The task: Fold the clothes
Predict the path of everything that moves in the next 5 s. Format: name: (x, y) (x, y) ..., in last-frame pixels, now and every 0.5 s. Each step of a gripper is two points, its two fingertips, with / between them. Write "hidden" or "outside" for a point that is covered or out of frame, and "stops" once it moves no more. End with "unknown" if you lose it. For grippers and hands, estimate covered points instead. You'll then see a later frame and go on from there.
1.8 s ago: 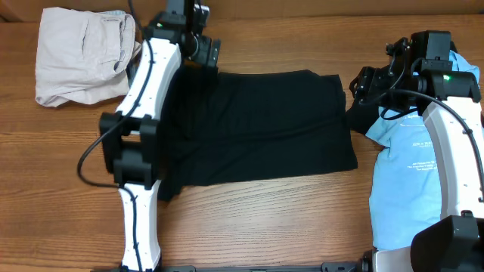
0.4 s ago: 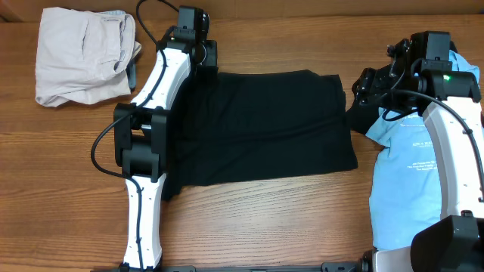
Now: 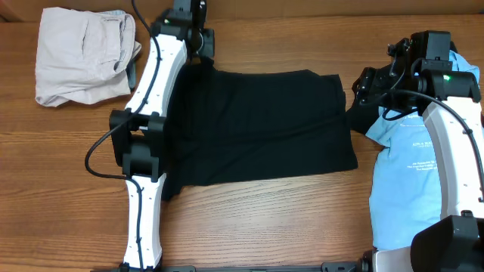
black t-shirt: (252, 127) (252, 130) (254, 136) (254, 136) (254, 136) (252, 135) (249, 133) (245, 131) (241, 127) stops
robot's left gripper: (202, 45)/(202, 45) (194, 78)/(194, 78) (196, 122)/(202, 122) (191, 110)/(211, 112) (185, 103)/(205, 104) (192, 107)/(198, 107) (187, 91)/(187, 91) (182, 59)/(182, 59) (157, 44)/(157, 44) (164, 43)/(165, 43) (165, 54)/(166, 54)
robot's right gripper: (354, 88)/(381, 97) (354, 88)/(381, 97) (354, 90)/(381, 99) (354, 90)/(381, 99) (354, 90)/(381, 99) (355, 90)/(382, 99) (354, 66)/(380, 74) (330, 60)/(353, 64) (326, 74)/(343, 77) (326, 77)/(335, 79) (337, 75)/(337, 76)

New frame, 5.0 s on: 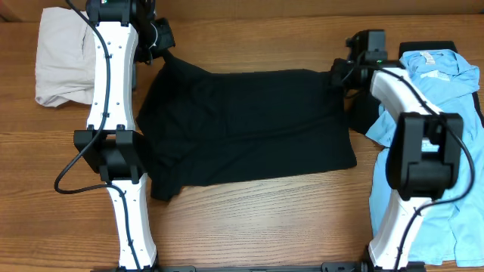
black t-shirt: (240, 125) (240, 132) (240, 140) (241, 141) (241, 141) (241, 141) (238, 141) (232, 141) (229, 142) stops
robot's left gripper: (165, 54)/(166, 54) (159, 75)/(159, 75) (165, 121)/(165, 121) (148, 137)/(166, 135) (133, 97)/(161, 93) (101, 64)/(141, 54) (87, 62)/(128, 49) (87, 62)/(128, 49) (87, 62)/(129, 49) (117, 85)/(154, 75) (164, 125)/(194, 121)
robot's right gripper: (337, 75)/(337, 76) (350, 86)/(350, 86) (348, 109)/(348, 109) (338, 125)/(360, 131) (335, 135)/(354, 141) (339, 141)/(339, 141) (358, 123)/(359, 123) (290, 122)/(291, 122) (225, 141)/(245, 137) (261, 106)/(294, 111) (295, 102)/(328, 109)

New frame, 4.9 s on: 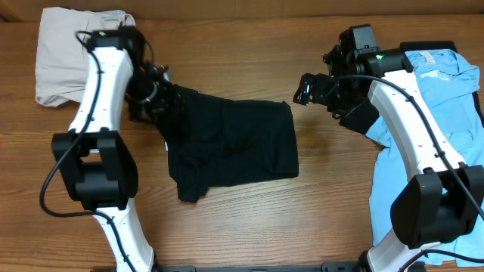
black t-shirt: (228, 142) (228, 142) (226, 145) (225, 148) (223, 147) (224, 144) (236, 139) (254, 138) (255, 136) stops
robot's left gripper: (158, 123)/(188, 118) (168, 141)/(199, 139) (168, 145)/(191, 145) (178, 154)/(179, 154) (175, 134)/(175, 134) (198, 120)/(198, 120) (243, 111)/(243, 111) (267, 125)/(267, 125) (273, 119)/(288, 124) (249, 56)/(288, 62) (159, 29)/(200, 22)
robot's right gripper: (295, 101)/(328, 109) (295, 102)/(328, 109) (297, 103)/(327, 109) (298, 130)/(298, 130) (276, 144)/(276, 144) (276, 148)/(276, 148) (277, 148)/(277, 148) (287, 141)/(287, 141) (368, 92)/(370, 92) (360, 101)/(366, 104) (257, 128)/(275, 129)

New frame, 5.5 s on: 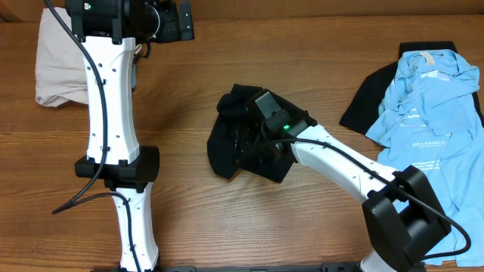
black t-shirt: (257, 133) (257, 133) (271, 136) (284, 139) (298, 141) (298, 141) (300, 138) (304, 131) (307, 125) stops
robot's right gripper: (236, 141)/(255, 144) (241, 136)/(253, 138) (277, 139)/(277, 139) (317, 151)/(323, 152) (292, 134)/(309, 137) (274, 135)/(292, 140) (281, 128)/(282, 128) (325, 77)/(339, 86) (324, 81)/(344, 90) (317, 102)/(333, 107) (316, 100)/(328, 103)

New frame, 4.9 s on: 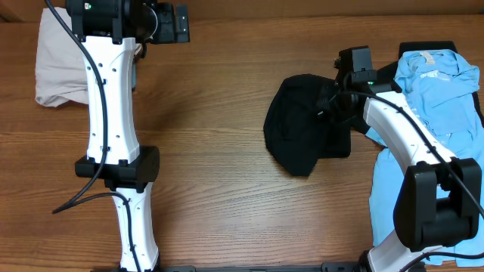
black t-shirt: (309, 122) (309, 122) (318, 112) (319, 110) (318, 111) (318, 111) (318, 111) (321, 109) (328, 111) (328, 116) (327, 121)
robot's left gripper: (143, 32)/(185, 28) (143, 33)/(185, 29) (143, 33)/(185, 29) (142, 32)/(185, 28) (143, 33)/(185, 29) (143, 34)/(185, 30) (143, 34)/(185, 30) (142, 34)/(185, 30) (142, 34)/(185, 30) (146, 44)/(187, 41) (194, 51)/(230, 56)
robot's right gripper: (317, 99)/(328, 103) (319, 100)/(320, 100) (352, 60)/(352, 60) (349, 74)/(369, 86) (291, 116)/(311, 120) (293, 129)/(309, 132) (307, 132)/(308, 132) (330, 116)/(330, 116) (365, 143)/(365, 143) (352, 168)/(357, 171) (355, 104)/(385, 121)

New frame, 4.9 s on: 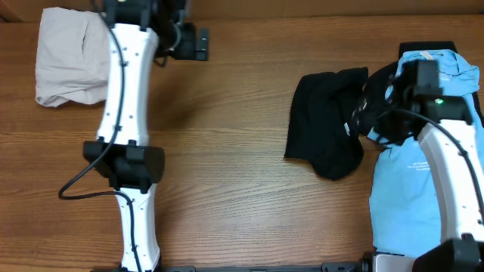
black t-shirt: (327, 121) (327, 121) (326, 121) (301, 102) (280, 89) (274, 89) (274, 89) (274, 89) (268, 81) (224, 67) (136, 64)
robot's left gripper: (173, 52)/(210, 53) (287, 80)/(314, 101) (315, 112)/(332, 142) (283, 98)/(300, 127) (244, 83)/(263, 111) (286, 86)/(309, 111) (273, 83)/(298, 104) (280, 96)/(291, 106) (273, 99)/(274, 99) (229, 30)/(229, 30) (99, 12)/(99, 13)
robot's right gripper: (352, 113)/(379, 129) (406, 104)/(431, 130) (425, 109)/(448, 138) (424, 110)/(447, 138) (423, 110)/(447, 138) (421, 114)/(444, 142) stops

